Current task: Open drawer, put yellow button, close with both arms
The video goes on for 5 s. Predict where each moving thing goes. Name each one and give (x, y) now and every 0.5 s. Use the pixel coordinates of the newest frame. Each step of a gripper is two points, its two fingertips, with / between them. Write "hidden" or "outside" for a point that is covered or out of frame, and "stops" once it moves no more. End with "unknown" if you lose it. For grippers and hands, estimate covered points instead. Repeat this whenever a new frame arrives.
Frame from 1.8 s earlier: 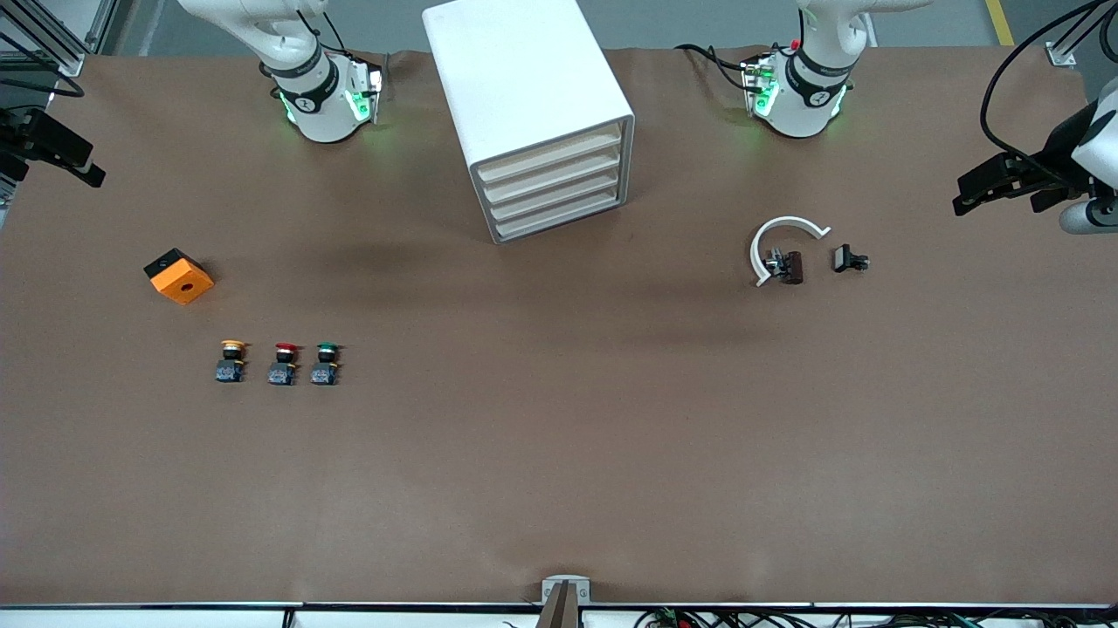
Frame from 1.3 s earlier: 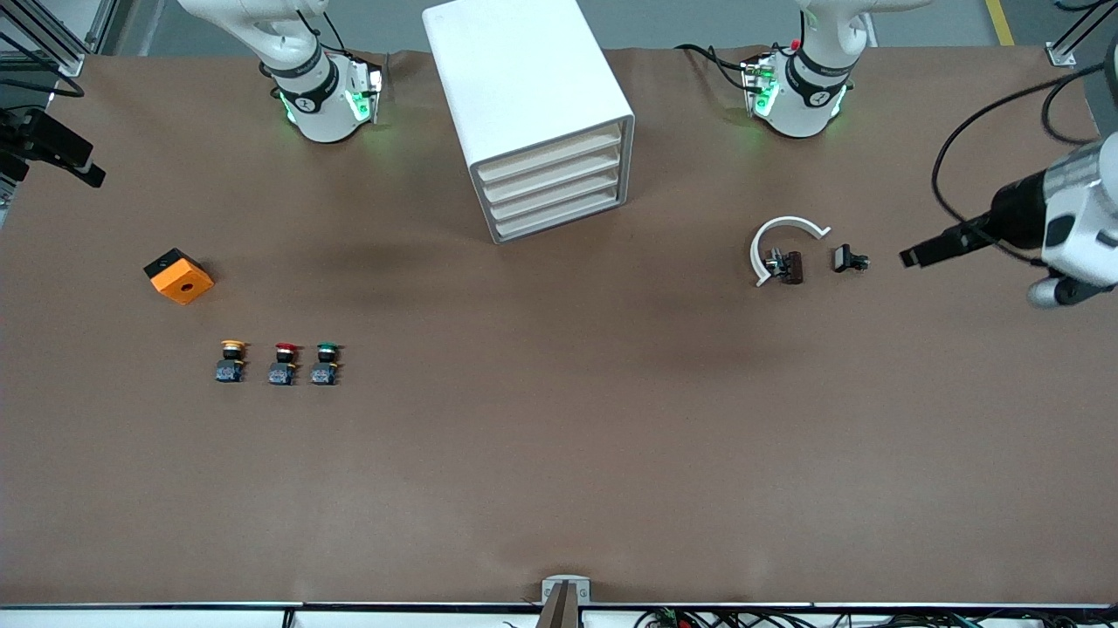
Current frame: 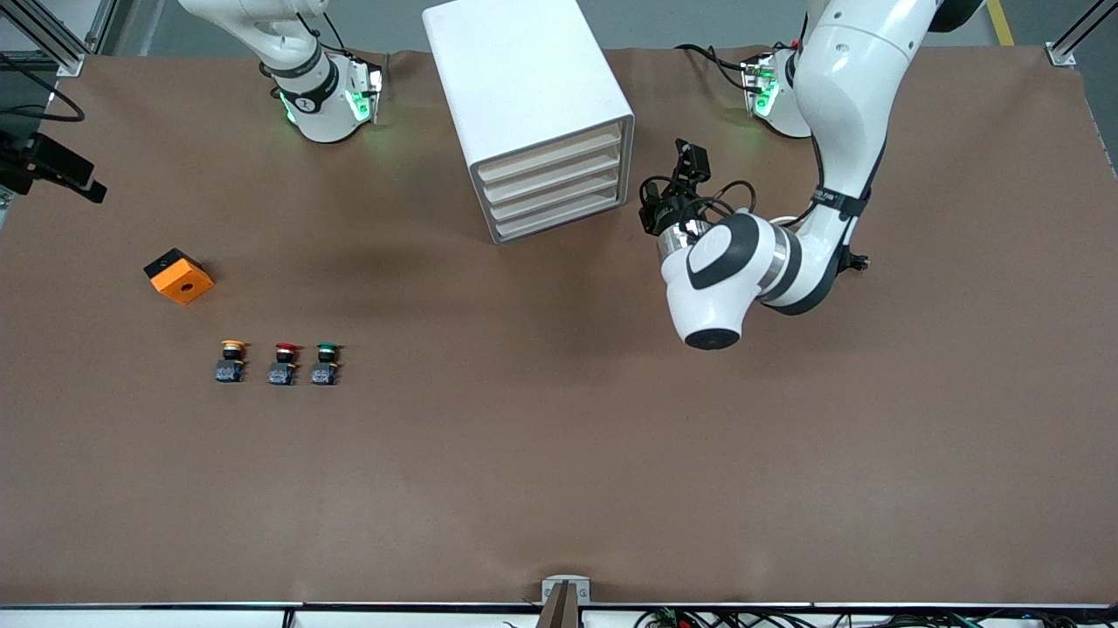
white cabinet drawer: (543, 122) (543, 122) (543, 122) (543, 122) (543, 122) (543, 122) (543, 122) (543, 122) (545, 132) (553, 150) (563, 167)
robot's left gripper: (650, 180)/(679, 141) (649, 200)/(672, 163) (640, 203)/(650, 174) (609, 185)/(614, 158) (599, 182)/(601, 164) (583, 166)/(584, 149) (576, 155)/(576, 143) (574, 147)/(574, 143) (577, 152)/(577, 147) (593, 176)/(593, 172) (604, 193)/(605, 190)
robot's right gripper: (32, 189)/(101, 196) (53, 219)/(120, 227) (79, 261)/(140, 270) (102, 293)/(158, 304) (136, 325)/(185, 336) (180, 351)/(225, 361) (192, 359)/(236, 368) (195, 361)/(239, 366) (205, 364)/(248, 368) (214, 369)/(240, 372) (219, 367)/(238, 368)

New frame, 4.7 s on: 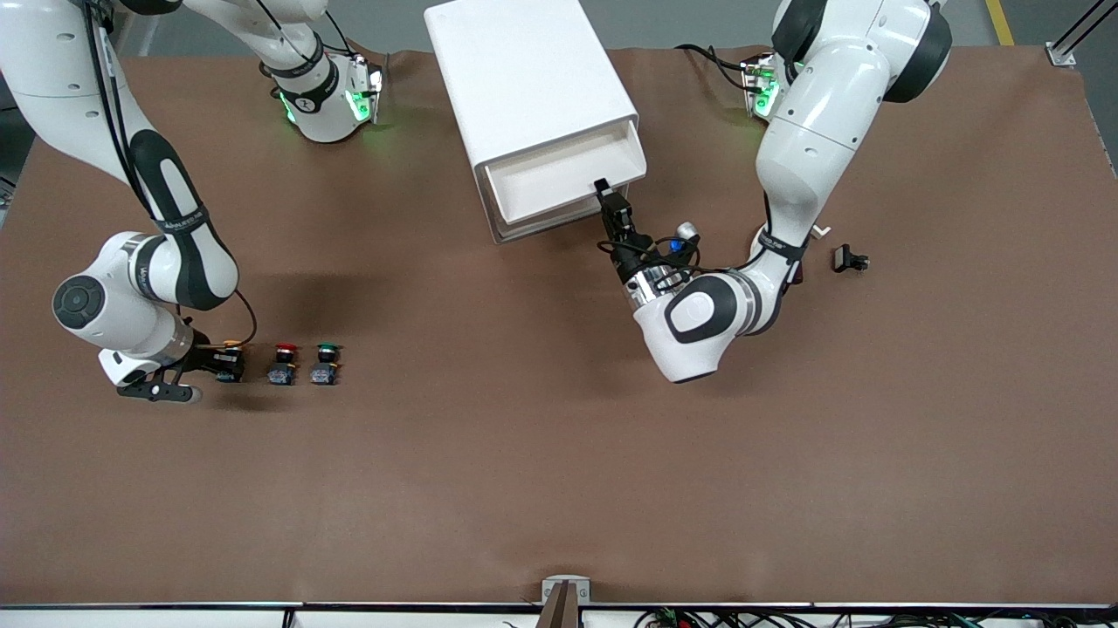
yellow push button: (231, 361) (236, 346) (253, 302) (281, 258) (388, 214) (478, 175) (533, 169) (555, 175) (560, 183) (557, 200) (557, 201)
white cabinet drawer: (557, 159) (567, 174) (571, 180) (574, 185) (566, 182) stops
robot's left gripper: (597, 183)/(597, 179) (609, 200)/(610, 196) (615, 206)/(615, 202) (619, 212)/(619, 208) (636, 221)/(638, 207) (637, 229)/(642, 205) (649, 224)/(657, 192) (673, 215)/(694, 165) (669, 251)/(703, 203) (683, 292)/(729, 255) (657, 319)/(704, 288)
robot's right gripper: (217, 370)/(237, 371) (220, 359)/(239, 361) (198, 328)/(218, 331) (265, 268)/(286, 278) (378, 220)/(399, 233) (468, 174)/(486, 188) (525, 164)/(542, 179) (536, 177)/(552, 192) (542, 183)/(558, 197) (543, 179)/(573, 206) (535, 179)/(573, 213)

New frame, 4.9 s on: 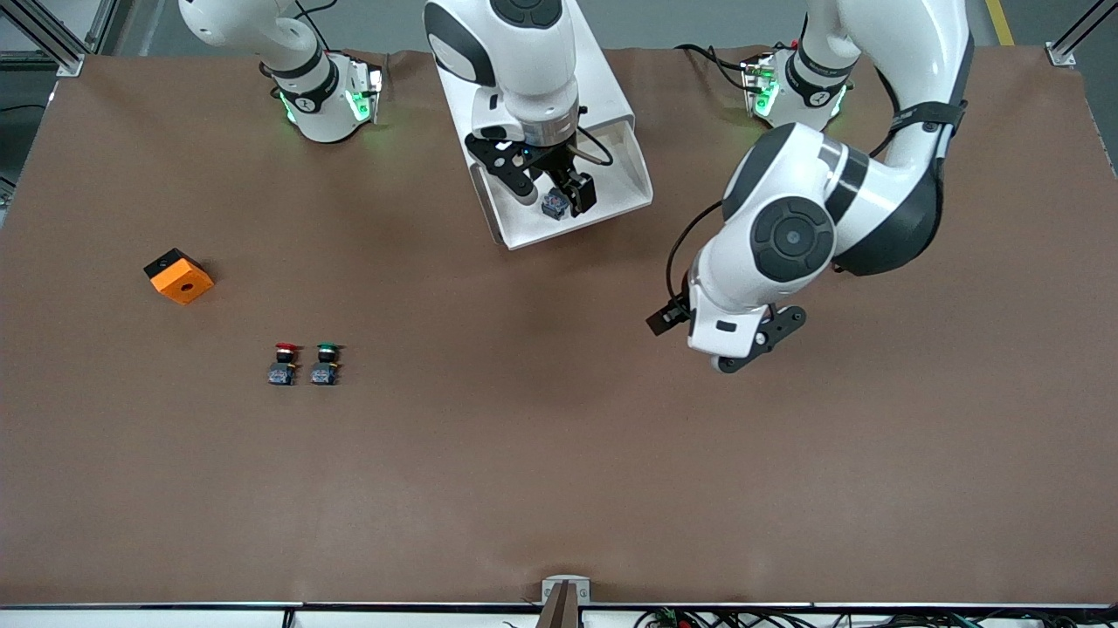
yellow push button: (557, 201) hidden hidden hidden hidden hidden hidden hidden (529, 152) stops
white cabinet drawer: (564, 181) (564, 180) (563, 179) (562, 175) (555, 156) (548, 136) (543, 122) stops
robot's left gripper: (661, 319)/(709, 287) (604, 311)/(654, 285) (554, 287)/(603, 267) (537, 263)/(586, 246) (526, 244)/(573, 228) (514, 224)/(560, 207) (504, 204)/(549, 186) (503, 197)/(547, 177) (522, 225)/(565, 202) (587, 282)/(634, 261) (745, 298)/(802, 282)
robot's right gripper: (538, 177)/(576, 211) (456, 213)/(503, 244) (308, 235)/(368, 255) (176, 256)/(240, 262) (87, 239)/(152, 243) (60, 238)/(130, 239) (39, 236)/(113, 239) (15, 233)/(91, 237) (7, 217)/(82, 222) outside/(57, 190) (3, 187)/(78, 191)

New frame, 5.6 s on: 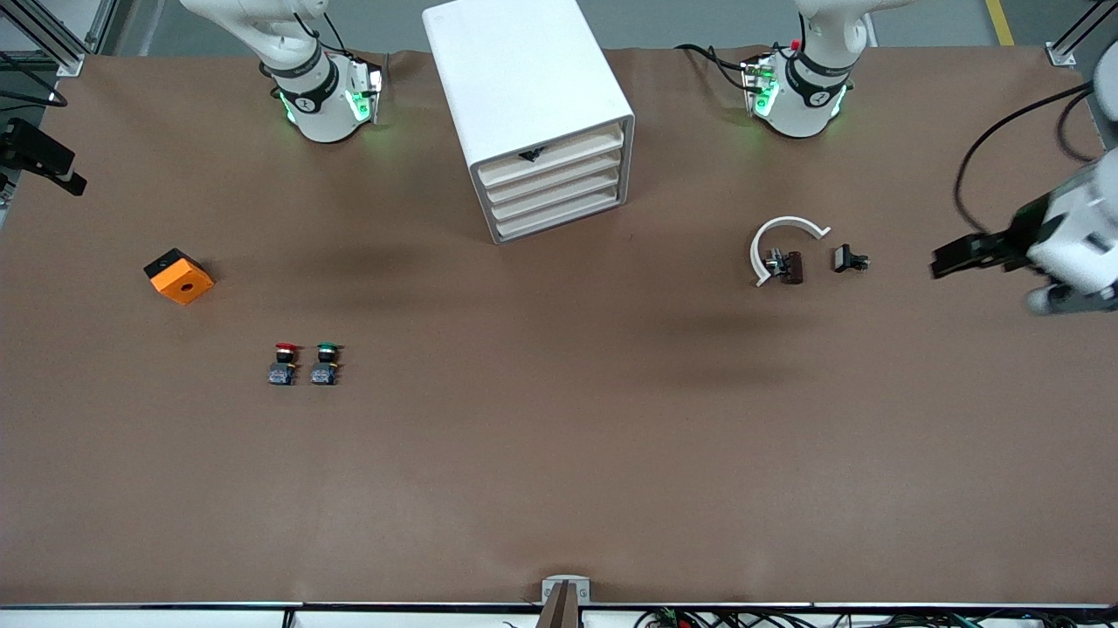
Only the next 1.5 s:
robot's left gripper: (930, 274)/(995, 267) (947, 235)/(1019, 233) (969, 180)/(1046, 177) (959, 171)/(1035, 169)

